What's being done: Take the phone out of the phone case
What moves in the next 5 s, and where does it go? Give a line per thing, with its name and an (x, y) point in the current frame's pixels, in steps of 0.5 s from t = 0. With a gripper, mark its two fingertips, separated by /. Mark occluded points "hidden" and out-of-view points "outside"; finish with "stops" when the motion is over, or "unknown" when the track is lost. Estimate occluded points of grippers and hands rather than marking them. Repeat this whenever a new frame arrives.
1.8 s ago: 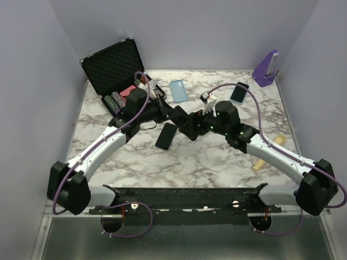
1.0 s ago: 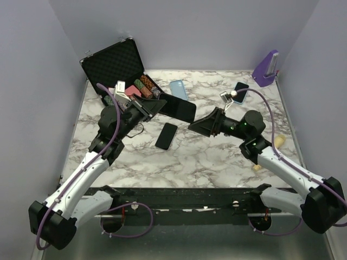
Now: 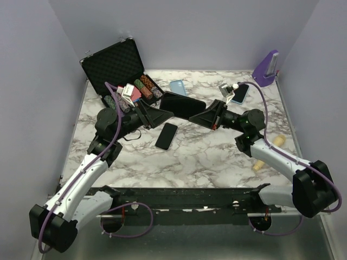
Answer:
black phone with purple edge: (183, 106) (182, 116) (182, 125) (181, 126) (180, 121) (180, 119) (180, 121) (183, 125) (185, 128) (183, 125) (178, 114)
black phone case: (183, 106) (182, 116) (182, 125) (181, 126) (180, 121) (180, 119) (180, 121) (183, 125) (185, 128) (183, 125) (178, 114)
robot's left gripper: (169, 113)/(173, 112) (160, 107)/(168, 114) (168, 116)/(173, 121) (178, 128)/(178, 128) (177, 122)/(177, 123) (178, 125)/(178, 125) (177, 119)/(177, 119) (157, 112)/(167, 111) (180, 123)/(186, 124) (190, 121)/(190, 121) (178, 106)/(178, 106)
robot's right gripper: (189, 118)/(188, 118) (189, 125)/(189, 124) (191, 134)/(191, 133) (191, 133)/(190, 130) (194, 128)/(192, 124) (191, 121)/(188, 120) (187, 111)/(187, 111) (190, 113)/(190, 113) (193, 119)/(192, 119) (192, 120)/(192, 120) (189, 132)/(184, 129)

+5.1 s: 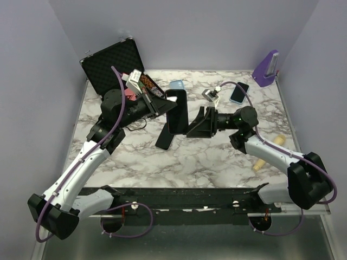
black phone with purple edge: (177, 112) (178, 107) (177, 112) (175, 111) (172, 107) (172, 103) (177, 105) (174, 104) (175, 101) (173, 98) (172, 97)
black phone case: (177, 112) (178, 107) (177, 112) (175, 111) (172, 107) (172, 103) (177, 105) (174, 104) (175, 101) (173, 98) (172, 97)
robot's left gripper: (176, 103)/(176, 103) (177, 98)/(177, 98) (175, 102)/(175, 102) (176, 102)/(176, 102) (175, 98)/(175, 98) (171, 92)/(171, 92) (176, 92)/(176, 92) (171, 93)/(171, 92) (171, 89)/(171, 89) (169, 88)/(169, 88) (168, 87)/(168, 87)
robot's right gripper: (186, 134)/(183, 132) (183, 135)/(183, 135) (186, 134)/(183, 131) (184, 134)/(183, 134) (176, 130)/(176, 130) (177, 124)/(180, 120) (175, 133)/(177, 124) (174, 134)/(175, 126) (170, 123)/(173, 116) (167, 122)/(170, 114) (167, 120)/(168, 117)

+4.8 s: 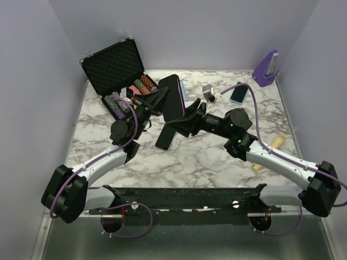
black phone with purple edge: (172, 98) (171, 96) (173, 101) (172, 101) (173, 102) (173, 103) (173, 104) (174, 105) (173, 103) (172, 97) (171, 91)
black phone case: (172, 98) (171, 96) (173, 101) (172, 101) (173, 102) (173, 103) (173, 104) (174, 105) (173, 103) (172, 97) (171, 91)
robot's left gripper: (168, 88)/(168, 88) (167, 86)/(167, 86) (172, 89)/(172, 89) (169, 89)/(169, 89) (171, 91)/(171, 91) (171, 91)/(171, 91) (172, 92)/(172, 92) (173, 93)/(173, 93) (172, 92)/(172, 92) (170, 87)/(170, 87) (168, 83)/(168, 83)
robot's right gripper: (166, 122)/(168, 116) (168, 117)/(168, 117) (184, 108)/(184, 108) (185, 124)/(189, 118) (183, 130)/(184, 124) (180, 126)/(181, 123) (180, 125)/(180, 121) (180, 126)/(180, 123) (178, 124)/(178, 122) (182, 114)/(183, 113) (182, 108)/(183, 107)

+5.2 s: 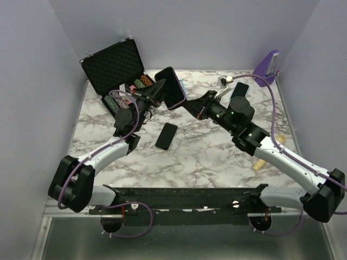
black phone with purple edge: (171, 88) (176, 91) (183, 102) (180, 103) (179, 103) (179, 103) (181, 102) (185, 100) (195, 93) (196, 94) (195, 104)
black phone case: (171, 88) (176, 91) (183, 102) (180, 103) (179, 103) (179, 103) (181, 102) (185, 100) (195, 93) (196, 94) (193, 90)
robot's left gripper: (167, 80)/(167, 80) (173, 82)/(173, 82) (183, 93)/(183, 93) (179, 90)/(179, 90) (179, 91)/(179, 91) (179, 90)/(179, 90) (182, 92)/(182, 92) (180, 95)/(181, 94) (175, 108)/(180, 112) (181, 111)/(185, 113) (190, 104)/(190, 104)
robot's right gripper: (182, 102)/(183, 102) (184, 107)/(186, 107) (188, 122)/(196, 116) (191, 128)/(195, 124) (187, 125)/(188, 123) (186, 127)/(187, 125) (183, 119)/(184, 119) (181, 111)/(181, 111) (194, 103)/(194, 103) (195, 104)/(195, 104) (195, 108)/(195, 108)

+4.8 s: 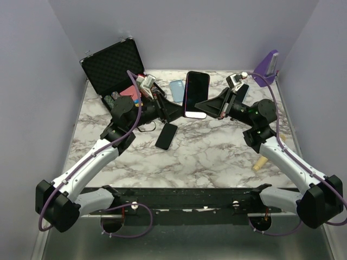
black phone with purple edge: (196, 95) (194, 116) (213, 110) (217, 113) (216, 115) (211, 118) (193, 136) (187, 143) (183, 143) stops
black phone case: (196, 95) (188, 83) (197, 92) (201, 88) (200, 87) (198, 91) stops
robot's left gripper: (187, 107)/(189, 108) (185, 93)/(185, 93) (194, 99)/(194, 99) (199, 94)/(199, 94) (196, 89)/(198, 86) (185, 103)/(190, 94) (167, 102)/(174, 96) (157, 117)/(166, 114) (158, 117)/(167, 115) (157, 116)/(166, 114) (158, 116)/(168, 116)
robot's right gripper: (195, 105)/(195, 105) (193, 125)/(193, 125) (212, 116)/(212, 116) (214, 122)/(214, 122) (213, 124)/(213, 124) (209, 126)/(209, 126) (190, 142)/(190, 142) (185, 148)/(186, 149) (178, 143)/(183, 149) (195, 132)/(209, 137) (220, 96)/(234, 102)

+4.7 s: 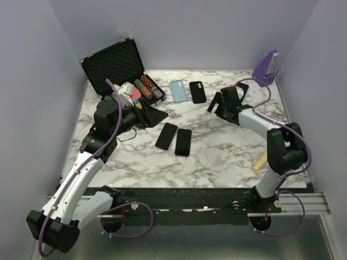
phone in light blue case: (239, 93) (239, 93) (240, 93) (241, 93) (241, 93) (239, 96) (229, 126) (223, 131) (220, 131) (210, 125) (197, 118)
robot's left gripper: (158, 114)/(168, 114) (158, 117)/(169, 118) (161, 118)/(171, 119) (162, 118)/(172, 120) (162, 117)/(173, 118) (163, 117)/(173, 118) (180, 124)/(189, 118) (202, 126)/(211, 117) (214, 127)/(221, 121) (213, 118)/(213, 118) (195, 105)/(195, 105)
robot's right gripper: (210, 109)/(224, 116) (226, 95)/(241, 100) (230, 96)/(245, 99) (232, 96)/(247, 99) (232, 96)/(247, 99) (232, 100)/(243, 104) (223, 127)/(234, 132) (218, 134)/(226, 139) (216, 130)/(224, 135) (213, 127)/(221, 130) (199, 132)/(200, 131)

